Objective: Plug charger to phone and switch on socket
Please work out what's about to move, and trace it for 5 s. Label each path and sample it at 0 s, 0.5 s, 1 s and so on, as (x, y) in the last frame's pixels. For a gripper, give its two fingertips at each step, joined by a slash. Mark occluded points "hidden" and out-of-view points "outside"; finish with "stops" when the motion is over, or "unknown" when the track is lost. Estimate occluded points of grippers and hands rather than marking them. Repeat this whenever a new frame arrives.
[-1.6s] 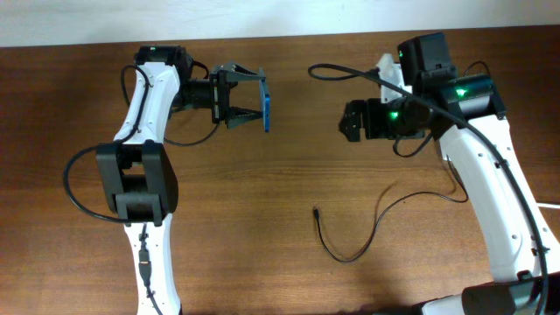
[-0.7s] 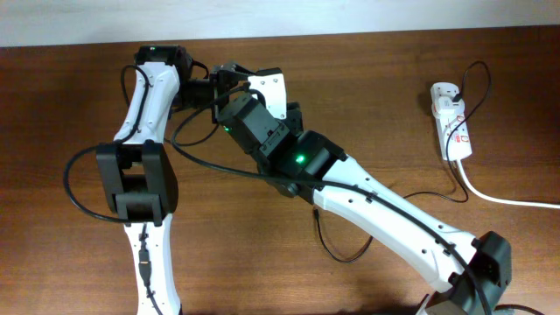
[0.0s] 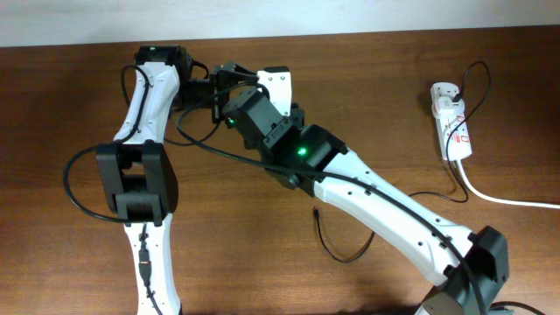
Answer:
blue-screen smartphone: hidden hidden hidden (270, 96) (272, 93) (270, 96) (267, 96) (246, 81) (230, 71) (226, 72) (224, 73)
robot's left gripper: (264, 111)/(264, 78) (264, 111)/(264, 79) (264, 111)/(263, 76) (264, 113)/(262, 70) (264, 103)/(263, 81) (263, 96)/(263, 88) (263, 93)/(263, 92) (259, 87)/(259, 87) (220, 67)/(220, 67) stops
robot's right gripper: (257, 110)/(280, 109) (261, 108)/(271, 107) (265, 107)/(266, 107) (272, 99)/(272, 100) (269, 103)/(269, 103) (267, 105)/(267, 105) (268, 78)/(277, 122) (356, 135)/(405, 144) (314, 226)/(334, 222) (315, 224)/(330, 221) (321, 223)/(327, 222)

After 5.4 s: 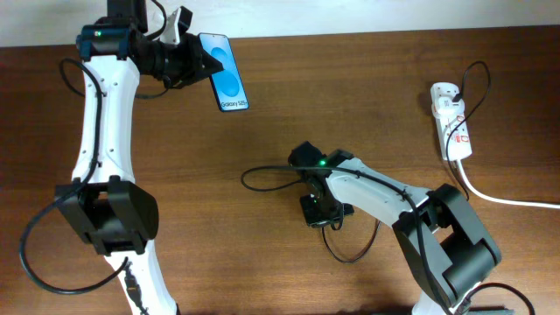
blue-screen smartphone: (224, 73) (227, 60) (244, 31) stops
black charger cable: (417, 189) (411, 181) (372, 137) (359, 117) (357, 117) (356, 117) (358, 119) (359, 120) (358, 119) stops
robot's left gripper: (220, 68)/(220, 67) (223, 57)/(223, 56) (237, 10)/(237, 10) (238, 15)/(238, 15) stops
robot's right gripper: (321, 223)/(326, 222) (315, 205)/(316, 205) (280, 125)/(281, 125) (260, 92)/(261, 92) (255, 93)/(255, 93) (254, 90)/(254, 90) (254, 79)/(254, 79) (256, 94)/(256, 94) stops

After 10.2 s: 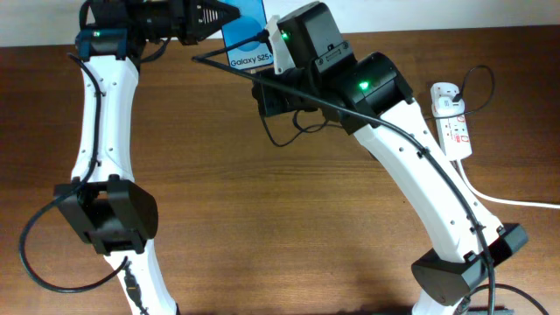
blue-screen smartphone: (245, 26) (243, 27) (241, 27) (240, 27) (242, 32) (251, 56) (275, 117) (273, 131) (269, 132) (265, 133) (264, 133)
black charger cable: (359, 118) (357, 118) (357, 116) (357, 116) (361, 119) (379, 134) (385, 153) (385, 160) stops
robot's left gripper: (236, 14)/(236, 14) (236, 15)/(236, 14) (235, 14)/(235, 14) (233, 14)/(233, 13) (237, 15)/(237, 15) (242, 52)/(242, 52) (285, 113)/(285, 113) (272, 131)/(272, 130) (245, 130)/(270, 118) (139, 70)/(186, 56) (143, 86)/(189, 72)
robot's right gripper: (256, 92)/(256, 92) (254, 90)/(254, 90) (252, 87)/(252, 87) (251, 85)/(251, 85) (223, 87)/(267, 75) (381, 60)/(425, 79) (372, 82)/(413, 99) (372, 80)/(413, 97) (383, 81)/(424, 98) (468, 100)/(507, 125) (478, 116)/(512, 139)

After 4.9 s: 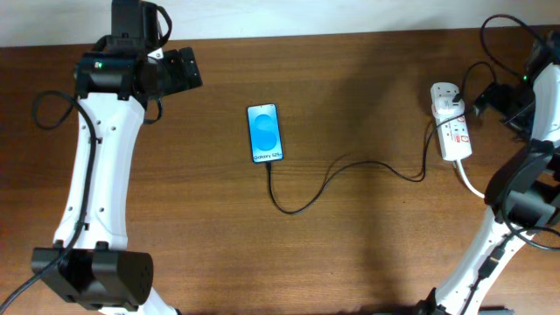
robot's right gripper: (480, 114)/(514, 138) (470, 117)/(503, 139) (462, 117)/(493, 138) (463, 118)/(493, 141) (459, 119)/(489, 141) (478, 102)/(517, 129) (423, 196)/(478, 206) (424, 219)/(479, 225) (389, 202)/(437, 189) (386, 192)/(431, 184) (389, 192)/(435, 186)

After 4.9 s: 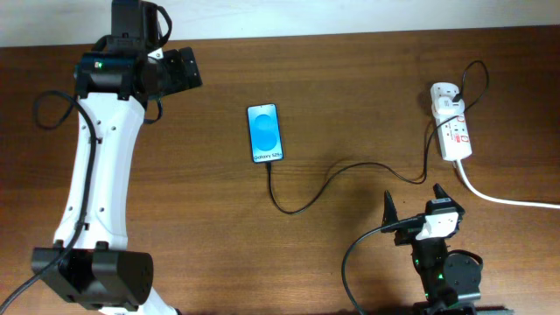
robot's left gripper: (143, 85)/(189, 72) (143, 85)/(189, 72) (137, 103)/(184, 90) (112, 216)/(165, 204) (121, 211)/(170, 200) (123, 195)/(173, 189) (129, 205)/(176, 197) stops

